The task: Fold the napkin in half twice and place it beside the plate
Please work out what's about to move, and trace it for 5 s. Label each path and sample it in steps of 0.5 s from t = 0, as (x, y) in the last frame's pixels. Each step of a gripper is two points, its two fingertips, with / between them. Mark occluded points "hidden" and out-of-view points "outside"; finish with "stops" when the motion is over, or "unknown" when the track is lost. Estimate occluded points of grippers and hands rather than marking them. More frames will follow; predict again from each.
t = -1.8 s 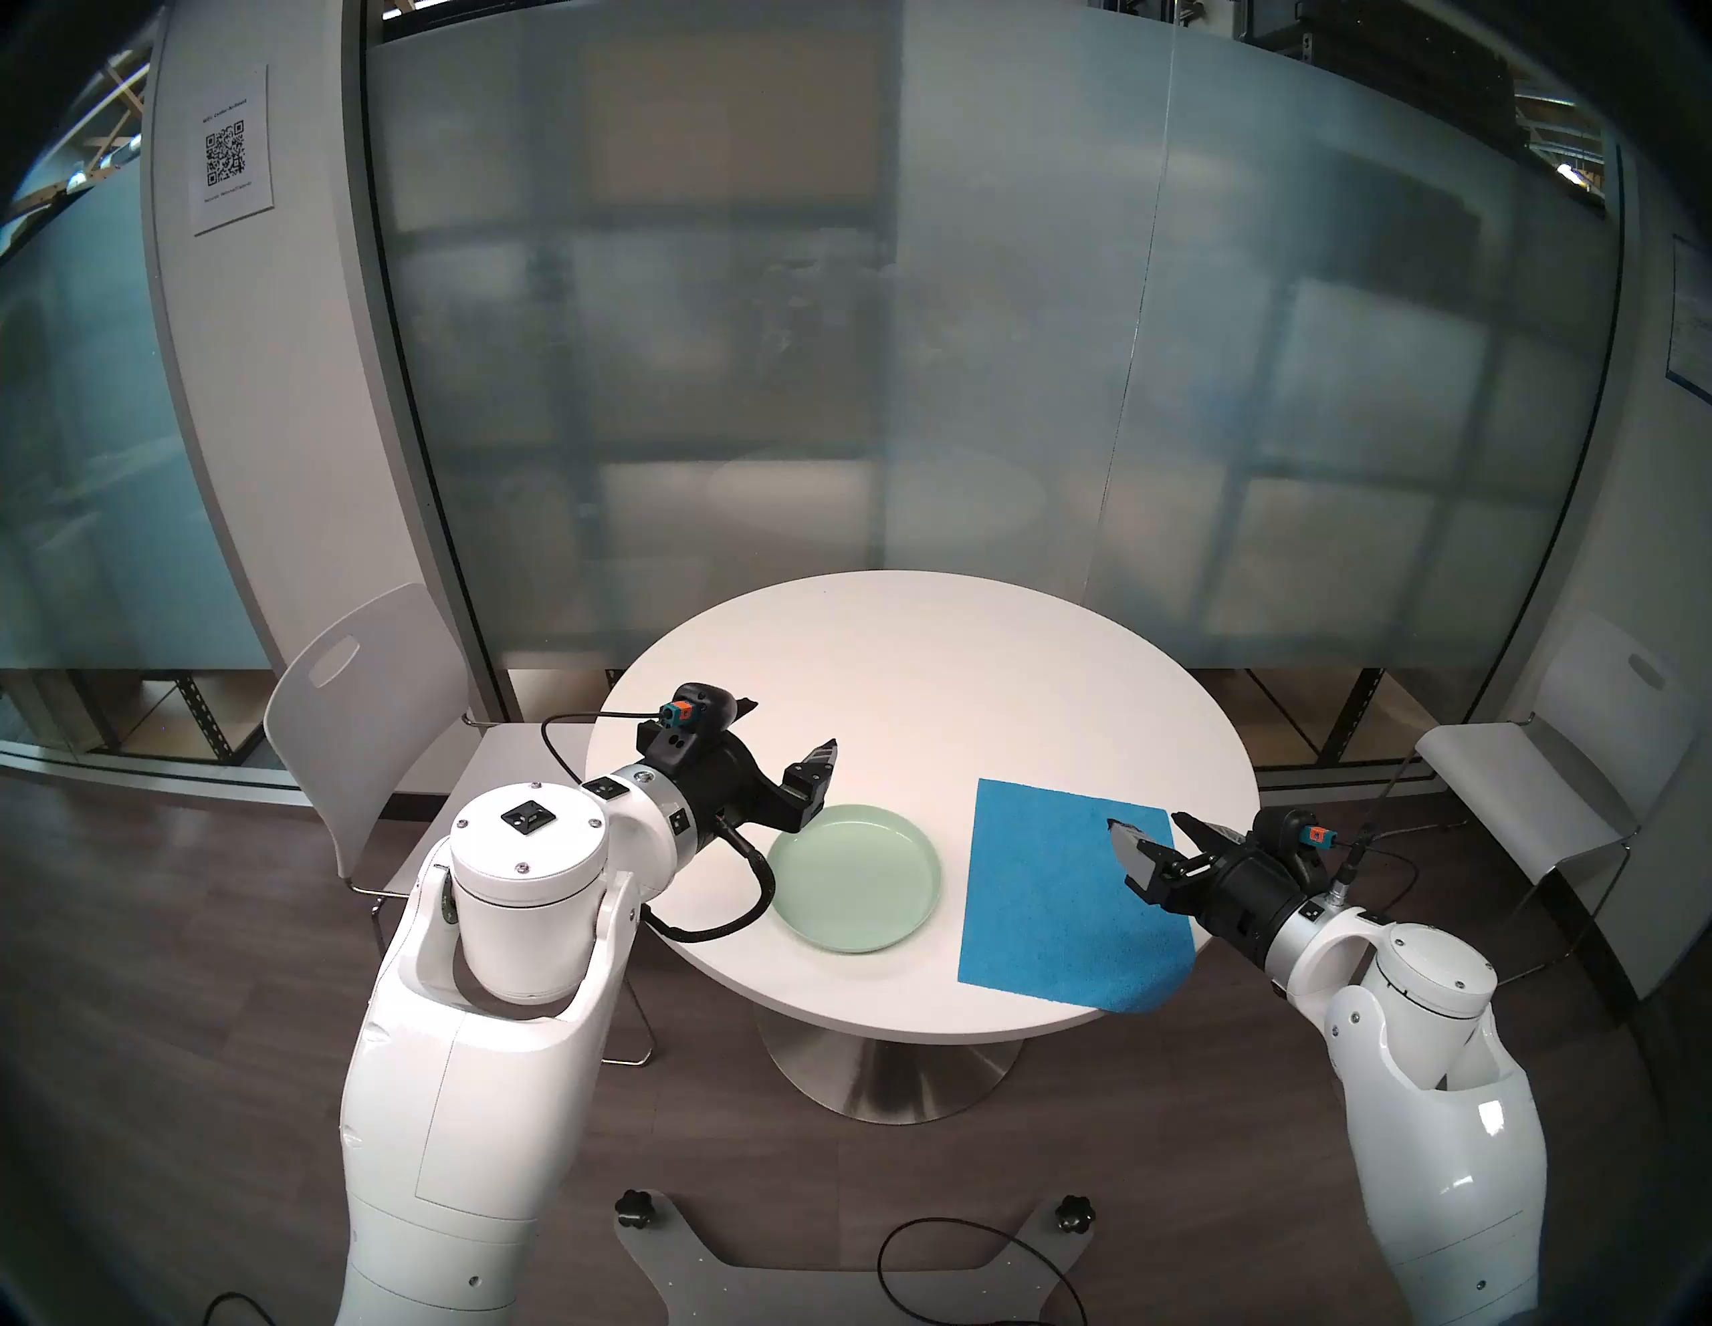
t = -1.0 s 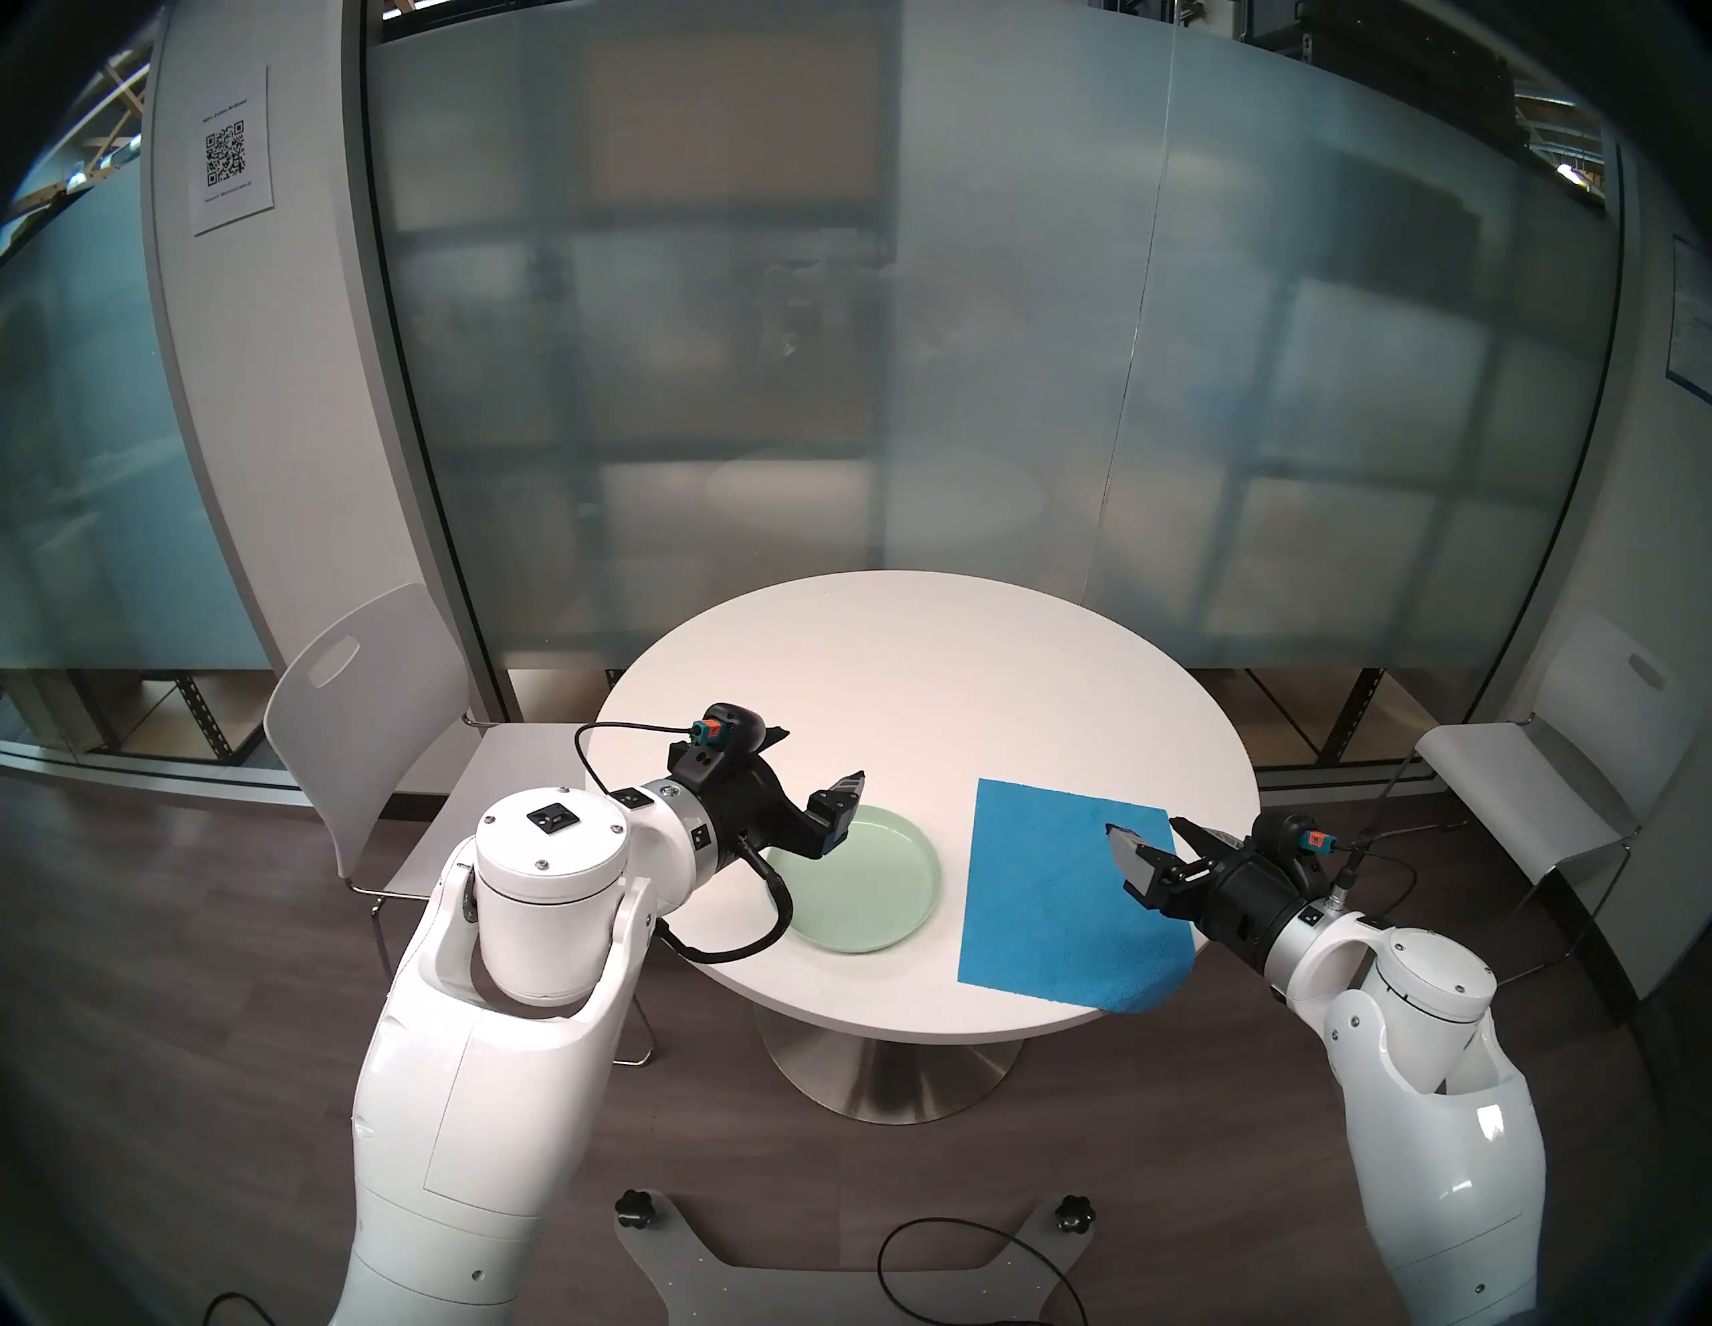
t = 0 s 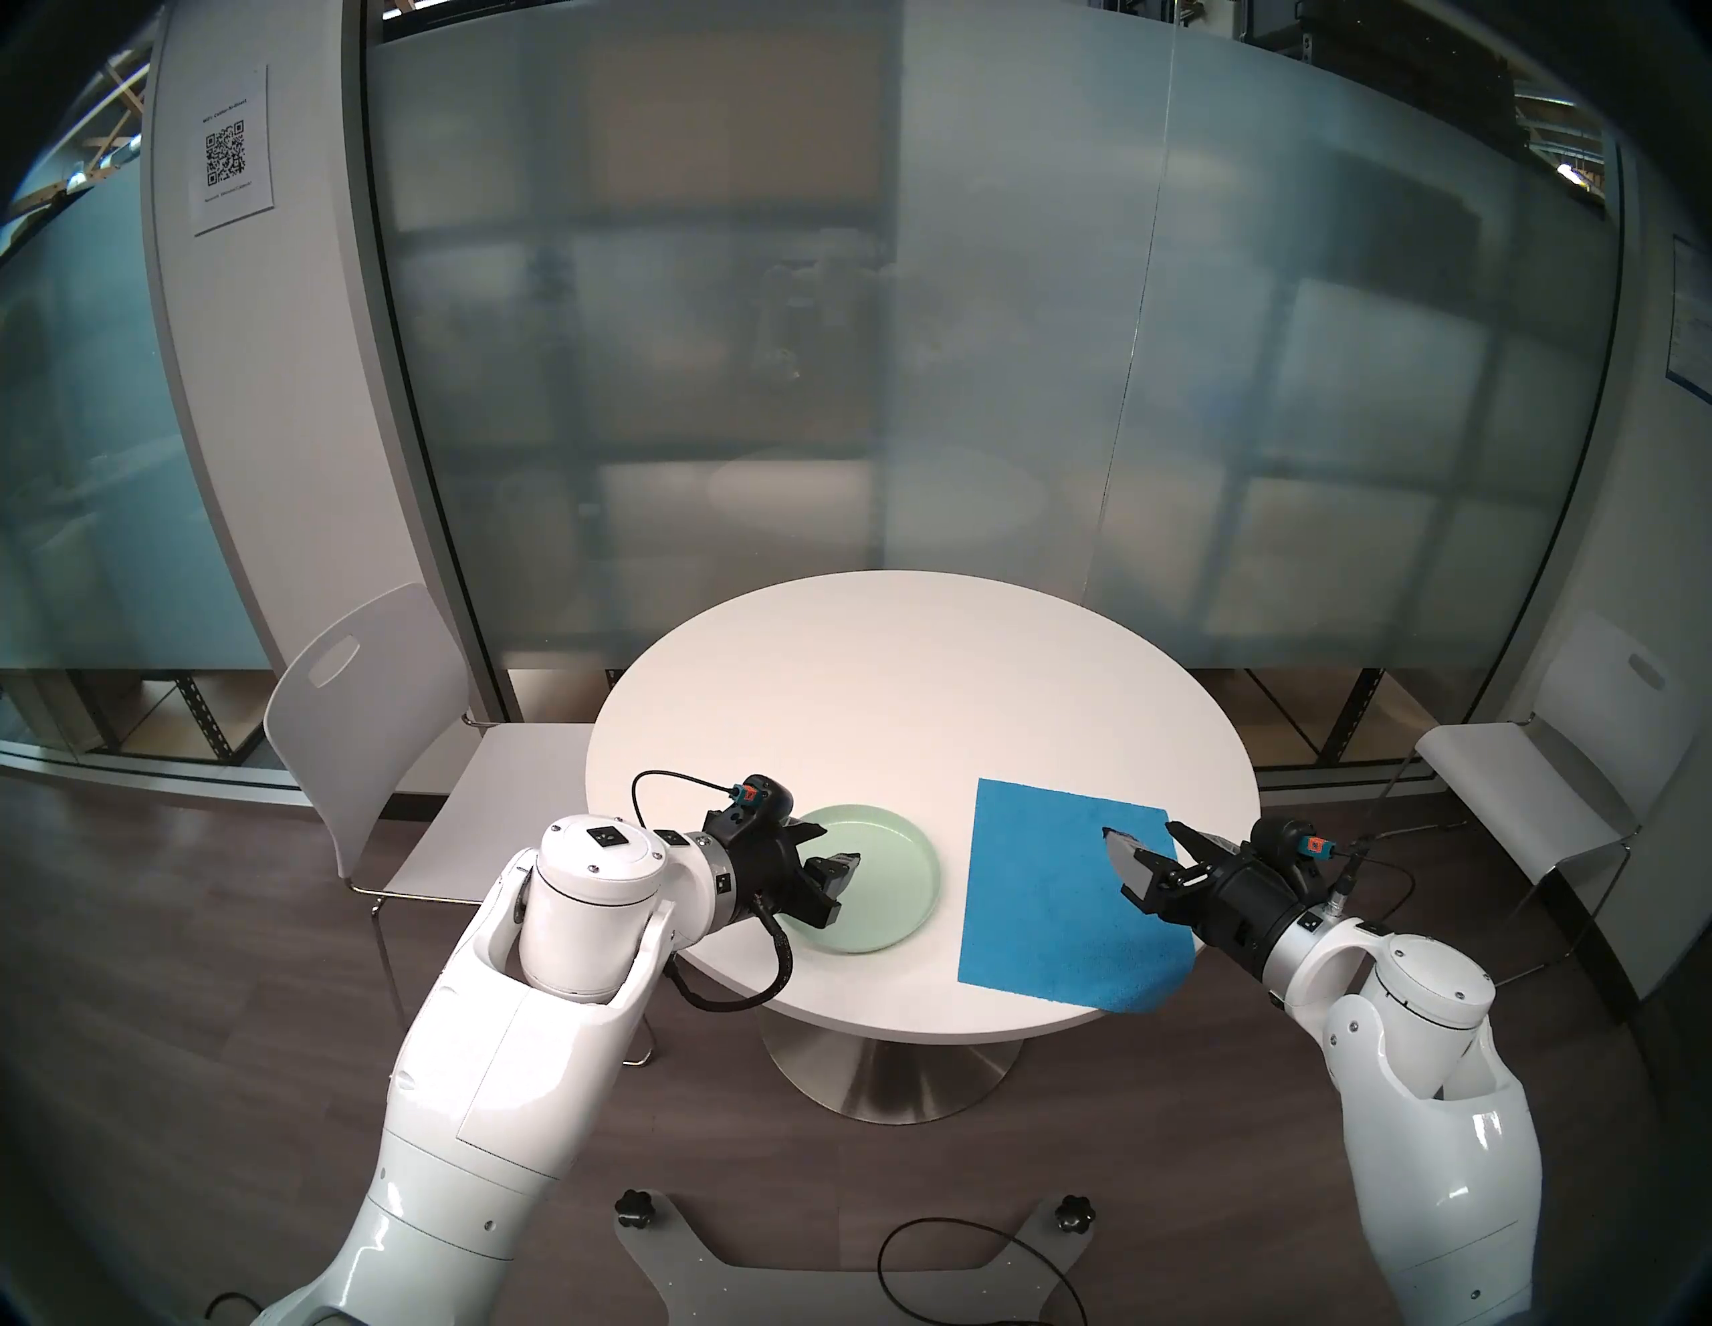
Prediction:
light green plate: (853, 877) (853, 877) (853, 877) (853, 877) (847, 878) (821, 873) (786, 861) (751, 850) (741, 847) stops
robot's left gripper: (821, 829)/(859, 856) (816, 851)/(840, 869) (801, 867)/(822, 885) (792, 866)/(812, 883) (782, 865)/(802, 881) (763, 854)/(782, 871) (729, 845)/(747, 861) (687, 830)/(706, 845) (672, 798)/(694, 815) (753, 753)/(777, 773) (847, 797)/(872, 821)
robot's right gripper: (1165, 828)/(1104, 831) (1167, 826)/(1106, 829) (1161, 829)/(1099, 831) (1159, 831)/(1097, 832) (1159, 830)/(1097, 830) (1161, 828)/(1099, 828) (1159, 827)/(1097, 828) (1158, 826)/(1097, 827) (1156, 827)/(1095, 828) (1172, 849)/(1110, 851) (1209, 876)/(1145, 878)

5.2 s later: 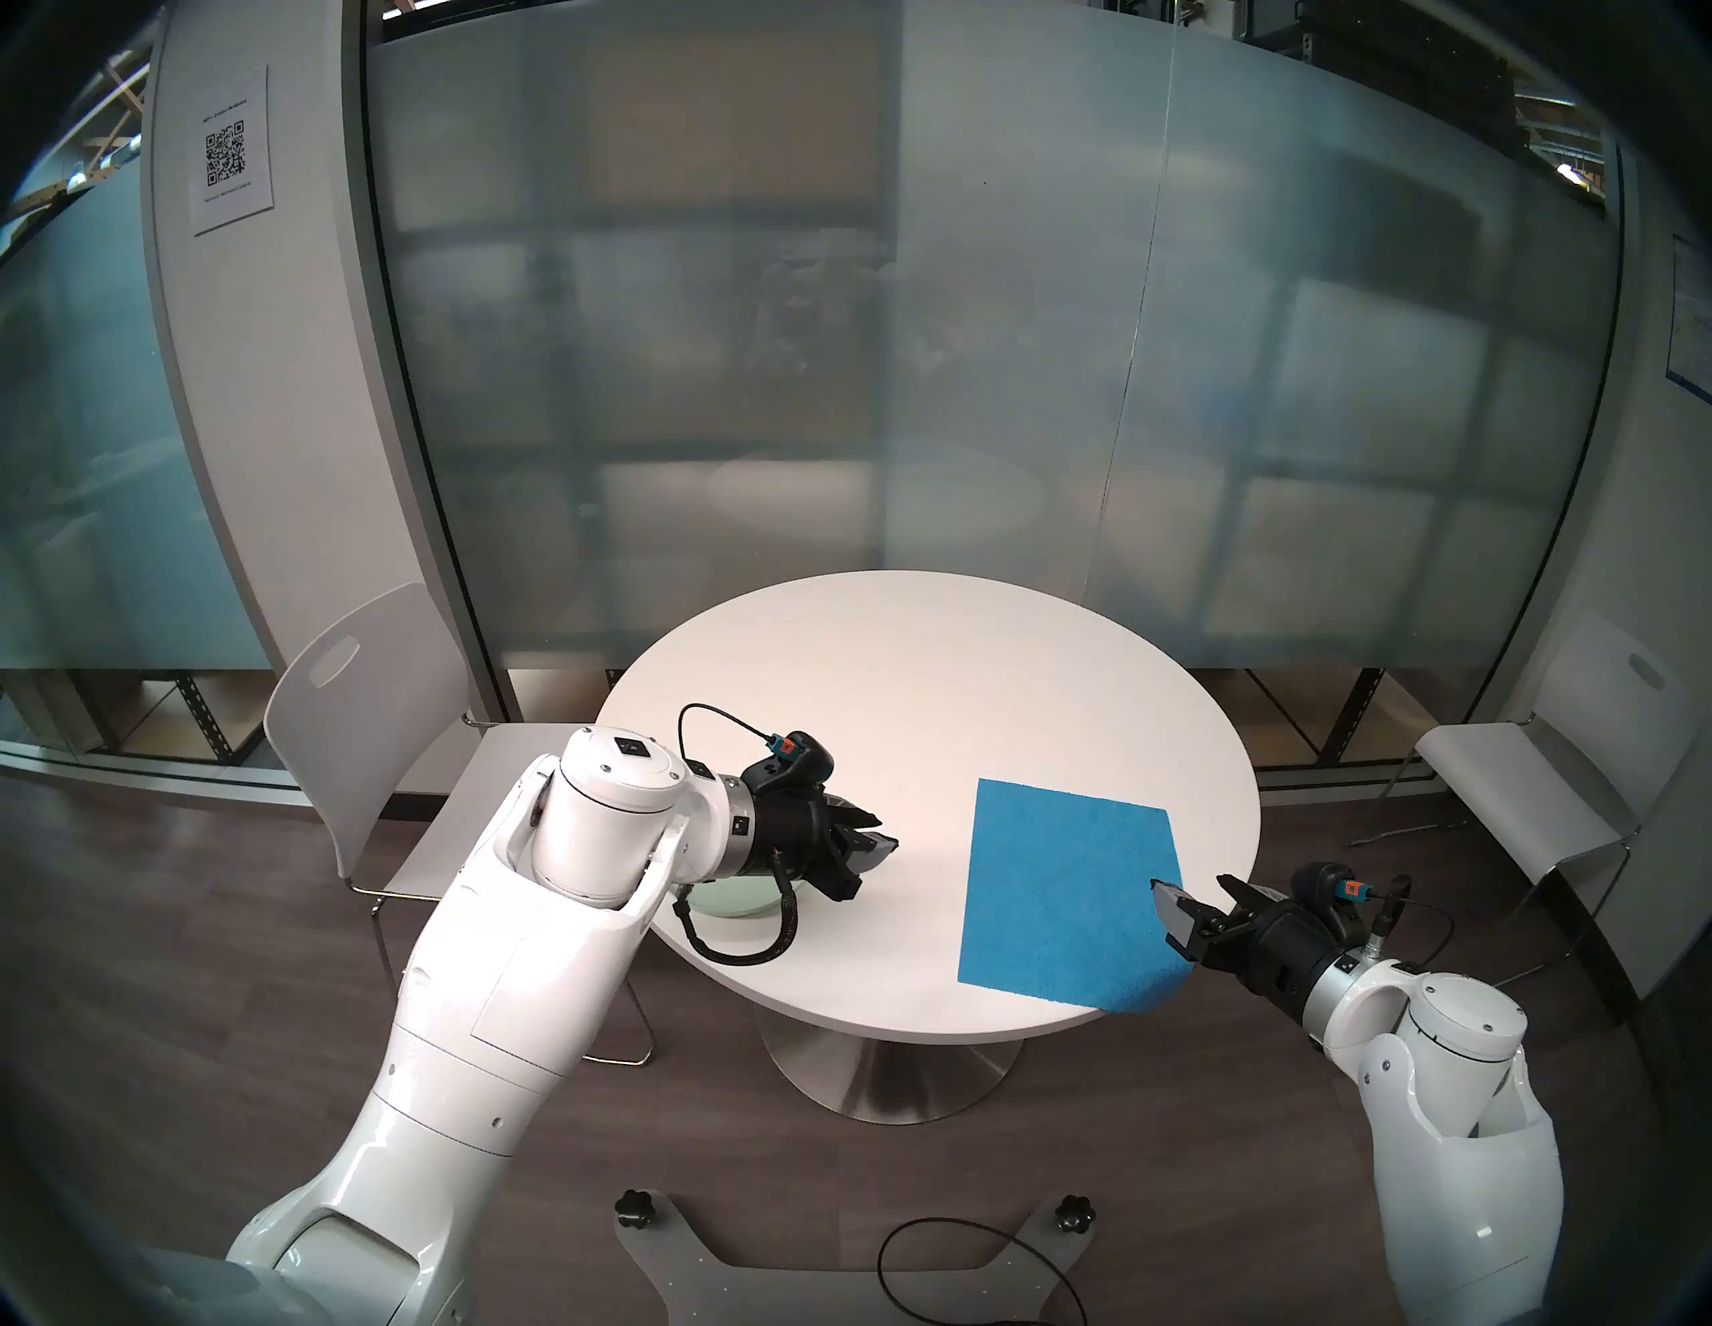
robot's left gripper: (877, 820)/(902, 845) (931, 870)/(951, 894) (959, 882)/(979, 905) (987, 880)/(1008, 903) (982, 886)/(1000, 909) (970, 883)/(988, 906) (947, 888)/(965, 912) (950, 881)/(968, 904) (947, 875)/(965, 898) (960, 887)/(968, 898) (980, 899)/(988, 910)

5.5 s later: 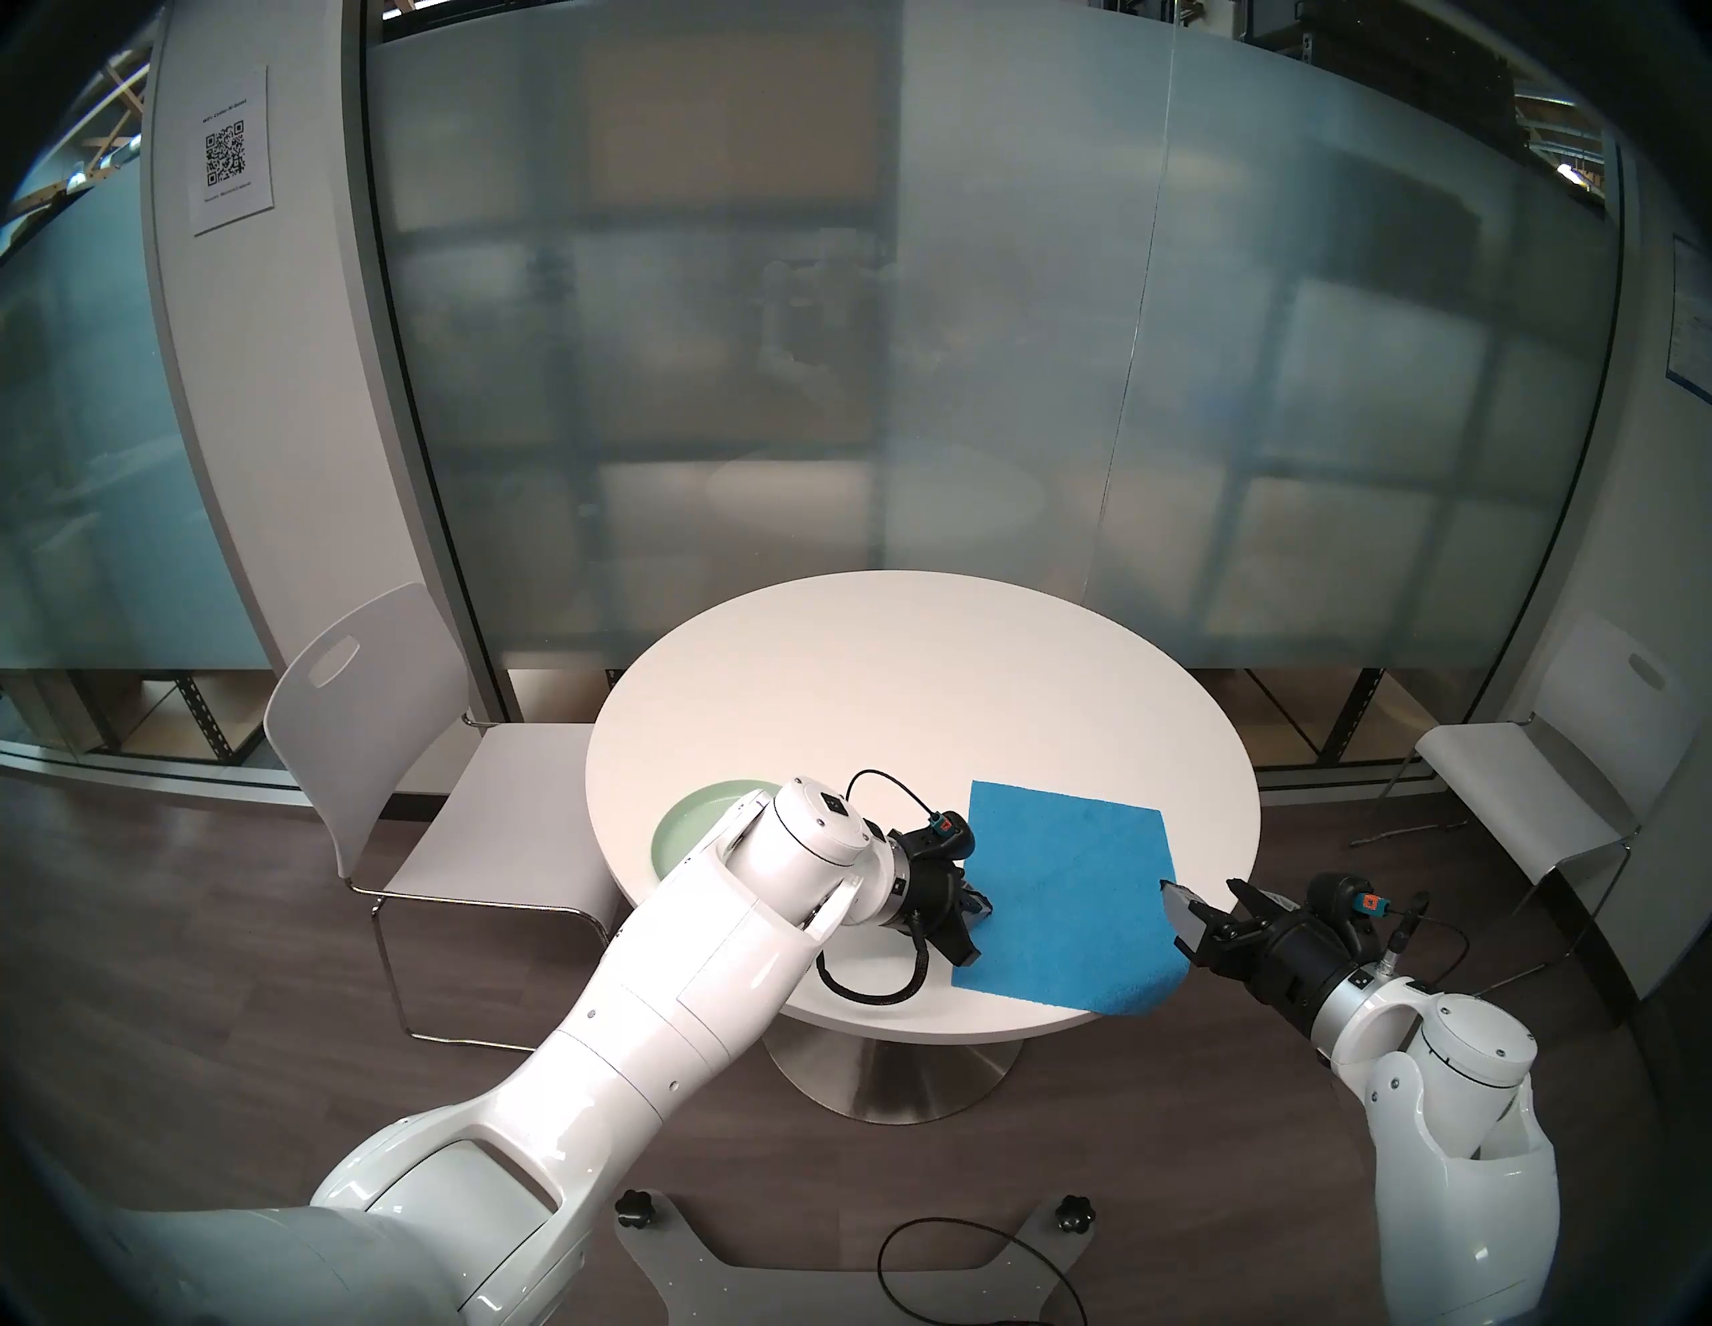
blue napkin: (1067, 898) (1054, 901) (1027, 906) (1004, 902) (987, 901) stops
robot's left gripper: (984, 900)/(990, 909) (956, 898)/(962, 907) (921, 893)/(927, 902) (897, 880)/(903, 888) (883, 875)/(890, 883) (889, 891)/(897, 902) stops
robot's right gripper: (1225, 885)/(1160, 883) (1222, 885)/(1158, 884) (1212, 892)/(1149, 894) (1172, 934)/(1116, 951) (1143, 951)/(1089, 989) (1116, 974)/(1065, 1024) (1105, 982)/(1061, 1050) (1105, 986)/(1065, 1056) (1089, 975)/(1054, 1052) (1084, 974)/(1051, 1051) (1067, 979)/(1044, 1035)

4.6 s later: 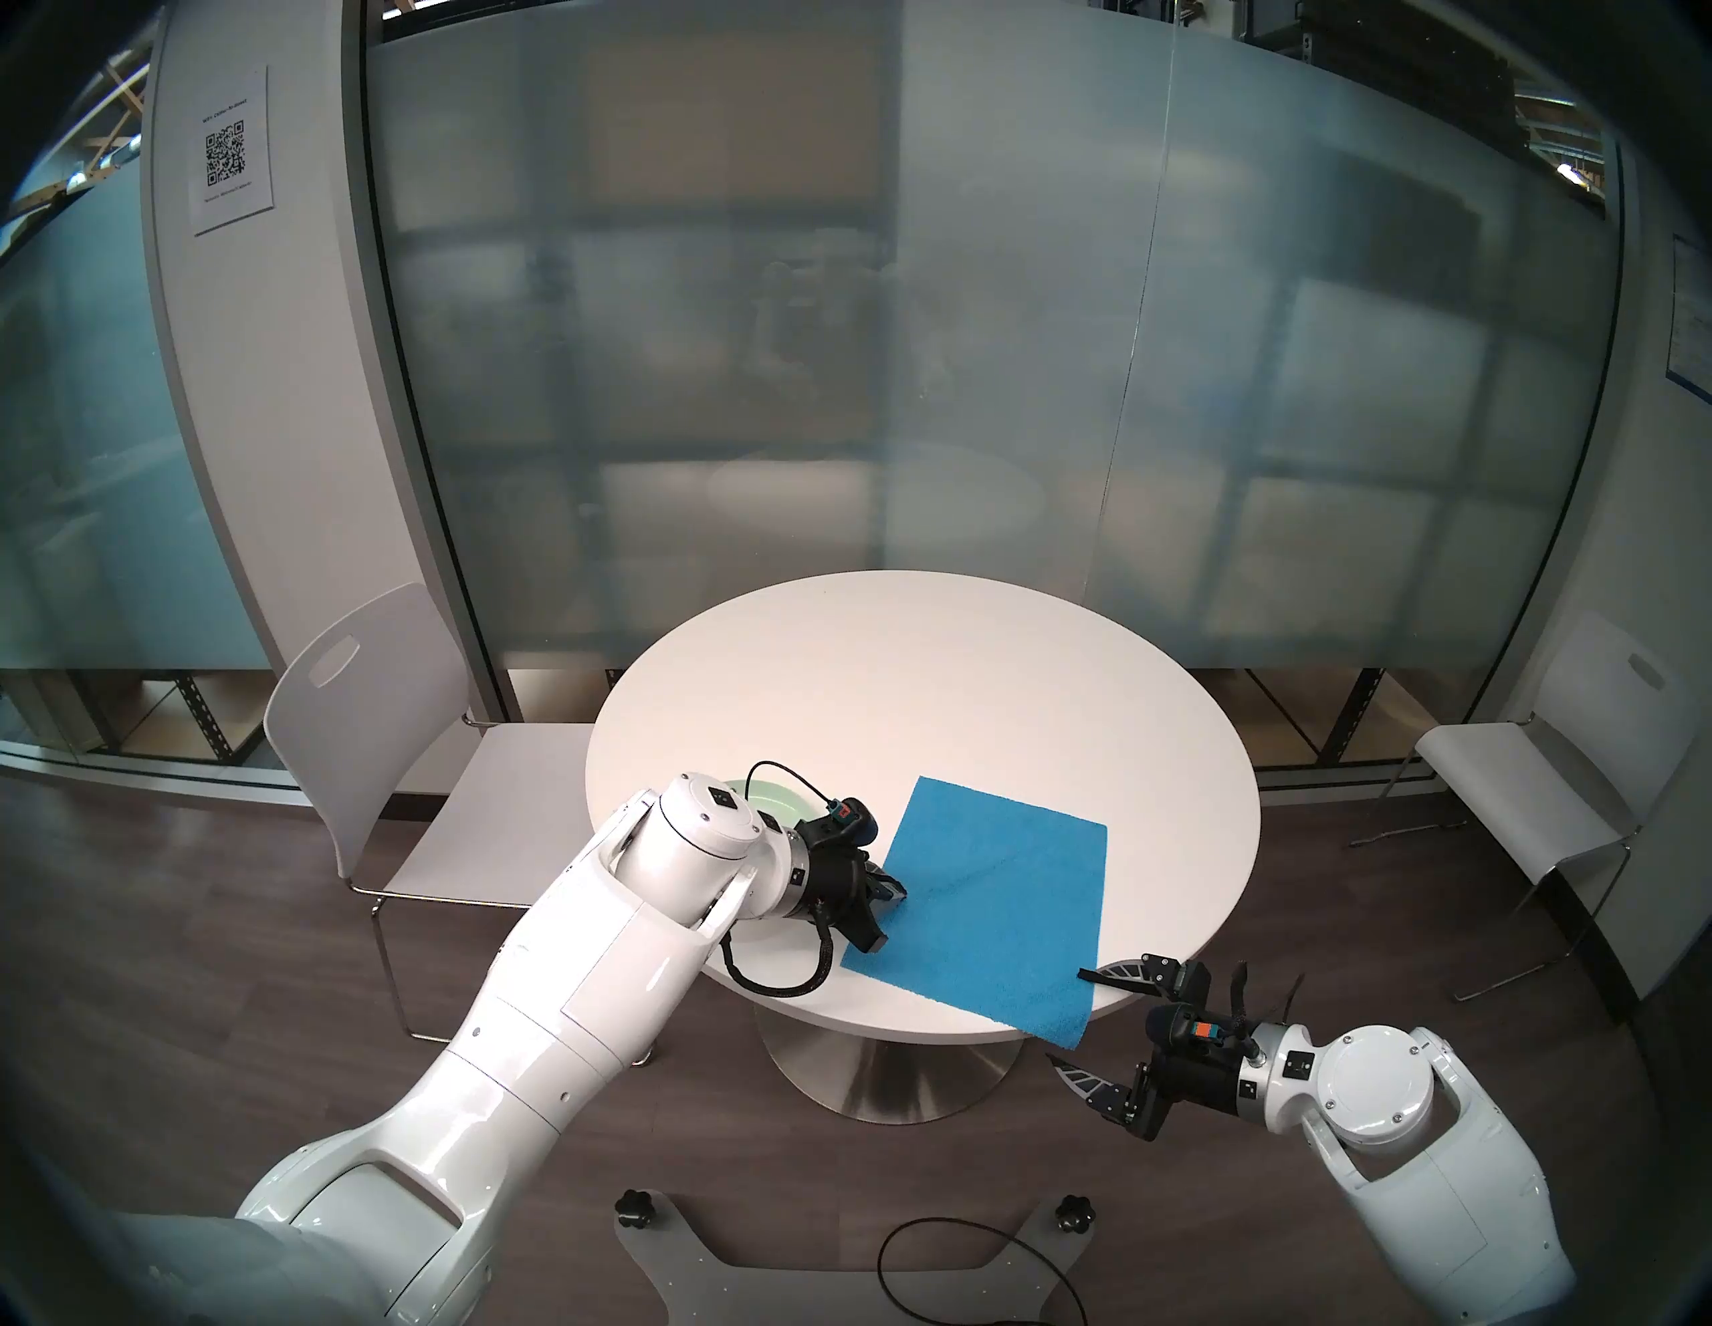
robot's left gripper: (897, 883)/(907, 895) (894, 884)/(903, 896) (892, 885)/(902, 898) (891, 885)/(902, 902) (880, 877)/(892, 893) (869, 876)/(880, 892) (861, 868)/(872, 884) (850, 845)/(862, 860) stops
robot's right gripper: (1081, 974)/(1049, 1052) (1066, 980)/(1044, 1033) (1066, 976)/(1042, 1035) (1053, 1004)/(1043, 1027) (1045, 1005)/(1044, 1009) (1028, 1005)/(1027, 1008) (999, 1019)/(998, 1023) (985, 1023)/(984, 1026) (1011, 960)/(1009, 963) (1033, 942)/(1031, 944) (1042, 914)/(1041, 916)

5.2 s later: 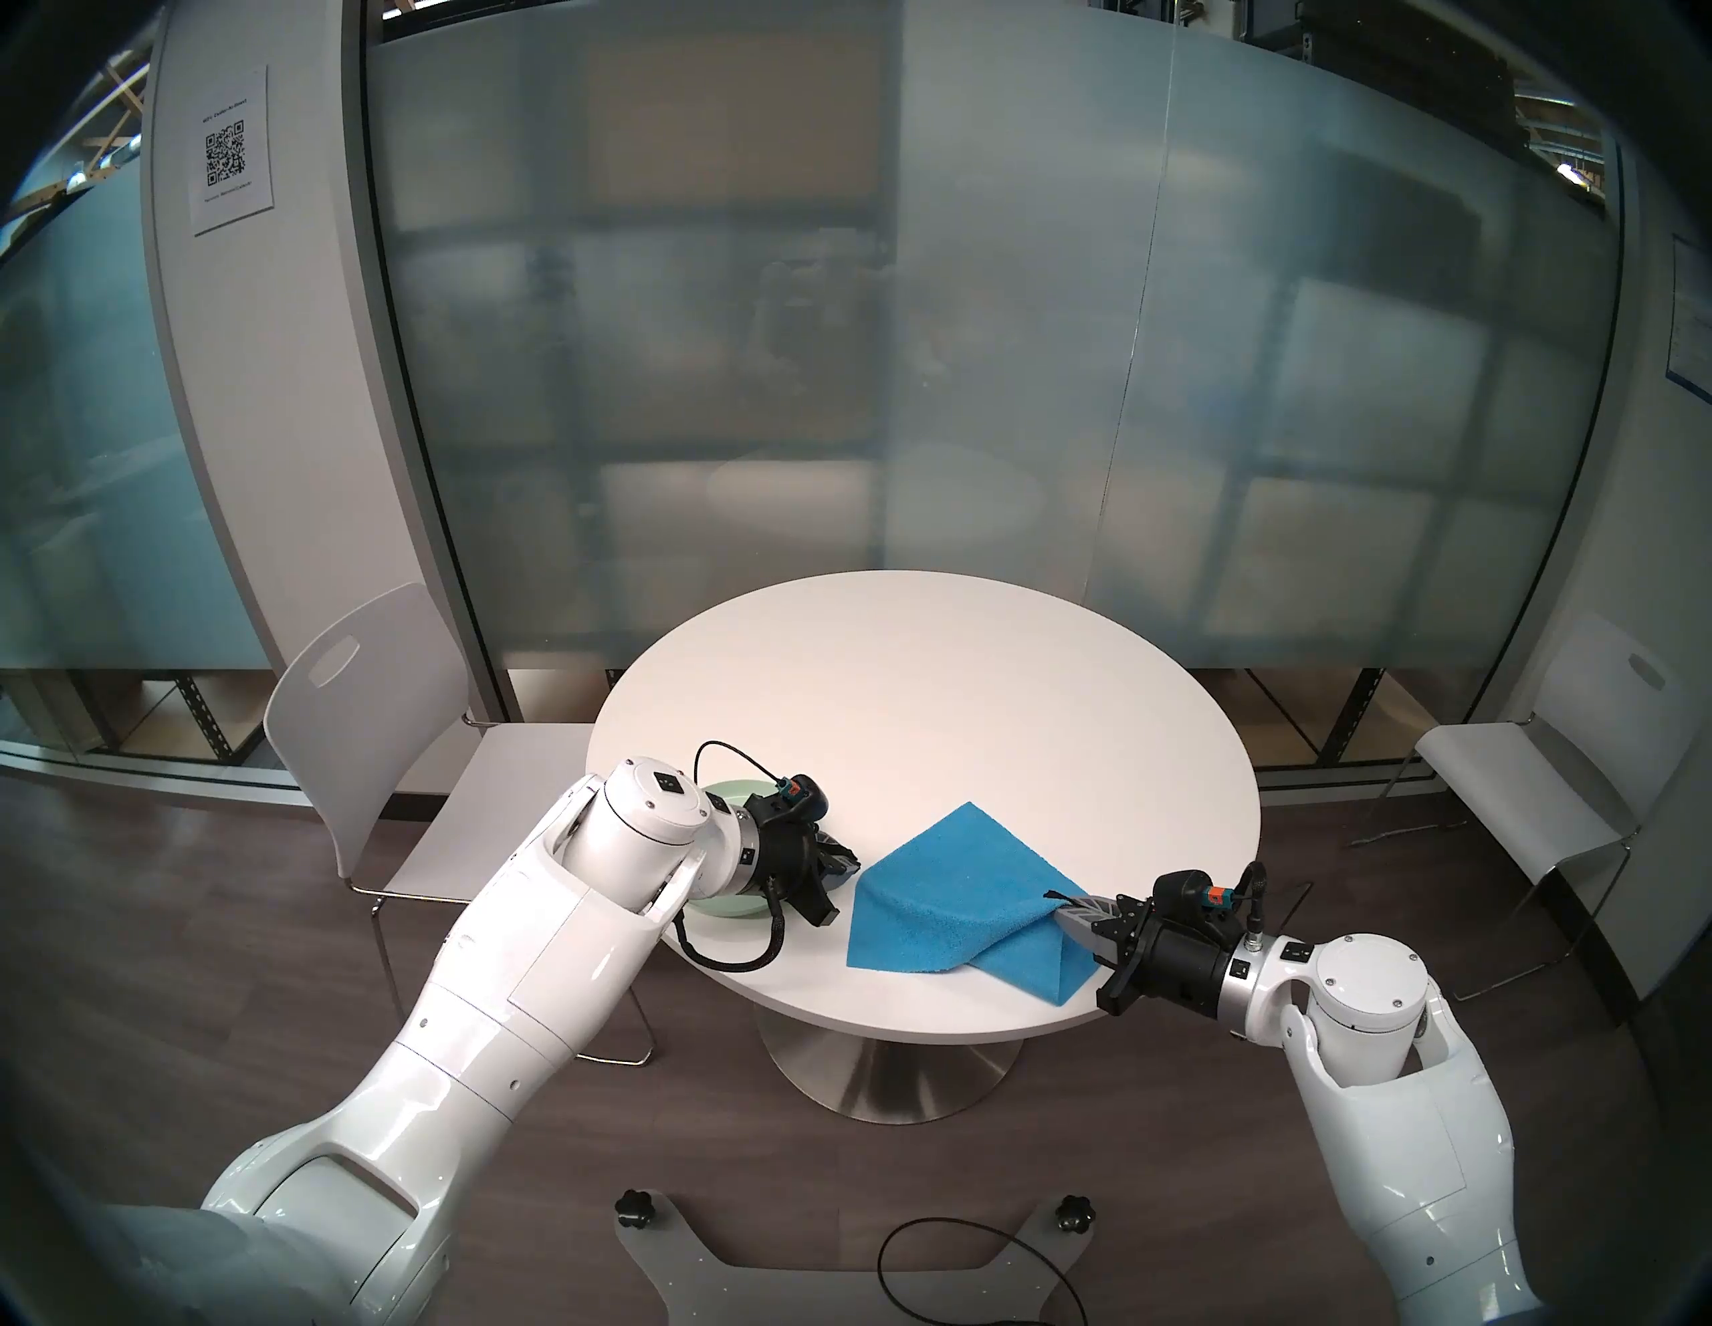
robot's left gripper: (849, 851)/(861, 866) (854, 857)/(866, 873) (859, 862)/(870, 878) (859, 860)/(870, 876) (878, 840)/(890, 856) (903, 835)/(915, 853) (944, 867)/(956, 886) (993, 896)/(1000, 907) (1002, 912)/(1009, 924) (1025, 921)/(1031, 933) (1031, 934)/(1038, 948)
robot's right gripper: (1049, 900)/(1048, 902) (1075, 887)/(1073, 888) (1097, 895)/(1095, 897) (1096, 919)/(1094, 920) stops

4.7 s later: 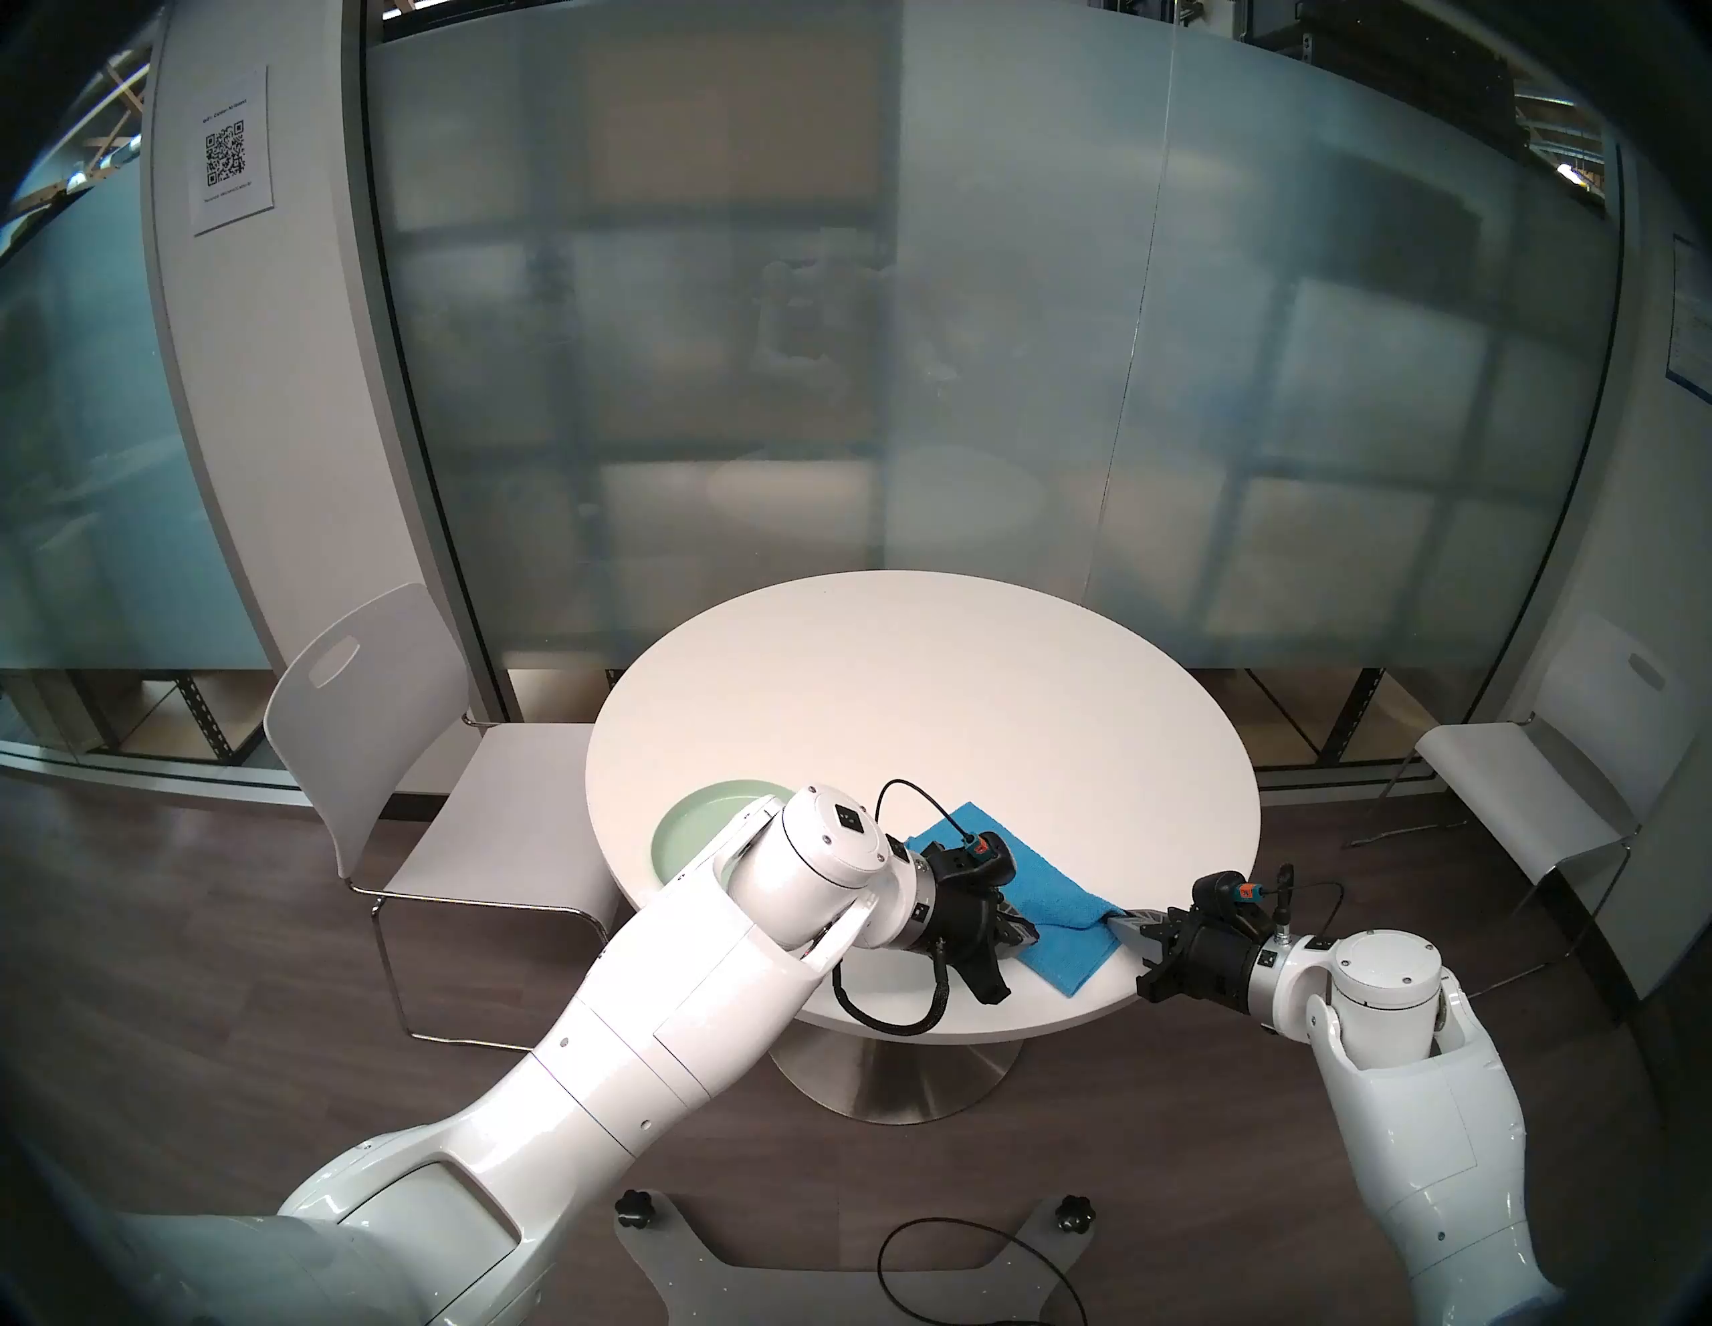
blue napkin: (1006, 896) (1006, 896) (1006, 896) (1006, 896) (1000, 893) (1000, 893) (999, 899) (998, 904) (993, 911) (984, 918) (977, 924)
robot's left gripper: (1030, 927)/(1036, 939) (1025, 938)/(1032, 951) (1021, 934)/(1028, 948) (1023, 948)/(1029, 961) (1003, 950)/(1008, 964) (991, 947)/(996, 961) (980, 947)/(985, 961) (969, 952)/(974, 966) (958, 957)/(963, 971) (936, 962)/(941, 976) (927, 969)/(931, 984)
robot's right gripper: (1106, 914)/(1104, 915) (1108, 913)/(1106, 914) (1107, 915)/(1105, 916) (1104, 918)/(1102, 919) (1105, 916)/(1102, 918) (1113, 912)/(1104, 918) (1130, 911)/(1100, 930) (1139, 924)/(1106, 943) (1153, 920)/(1119, 940) (1154, 919)/(1121, 938) (1096, 901)/(1074, 919)

